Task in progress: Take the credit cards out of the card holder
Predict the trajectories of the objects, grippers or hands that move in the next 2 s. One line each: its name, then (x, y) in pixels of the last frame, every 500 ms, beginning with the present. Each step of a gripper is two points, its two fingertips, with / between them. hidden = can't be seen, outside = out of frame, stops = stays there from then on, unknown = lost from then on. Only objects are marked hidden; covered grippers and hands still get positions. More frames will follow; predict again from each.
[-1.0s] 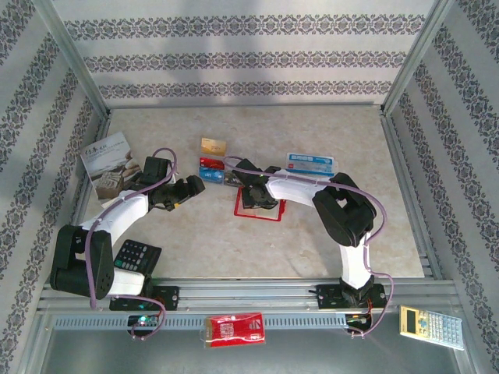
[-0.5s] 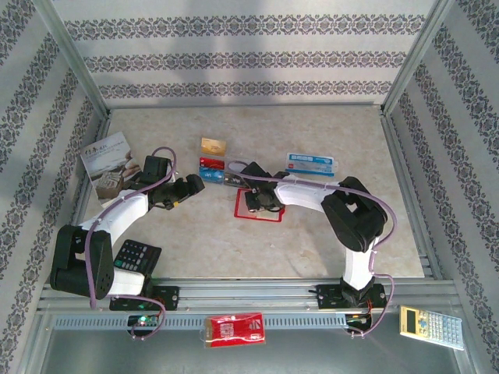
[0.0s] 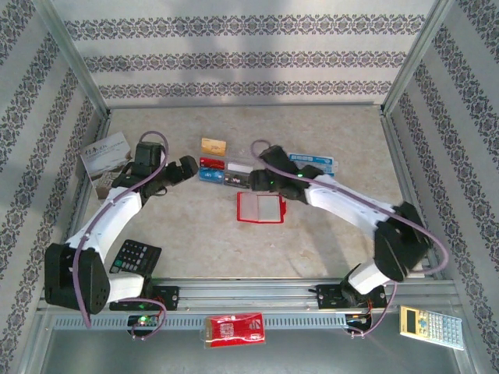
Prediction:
robot's left gripper: (174, 178)/(196, 167) (136, 169)/(163, 159) (132, 178)/(160, 172) (141, 171)/(169, 169) (147, 177)/(173, 176)
robot's right gripper: (253, 180)/(274, 178) (321, 156)/(350, 162) (336, 173)/(364, 179) (324, 166)/(351, 167) (325, 166)/(352, 167)

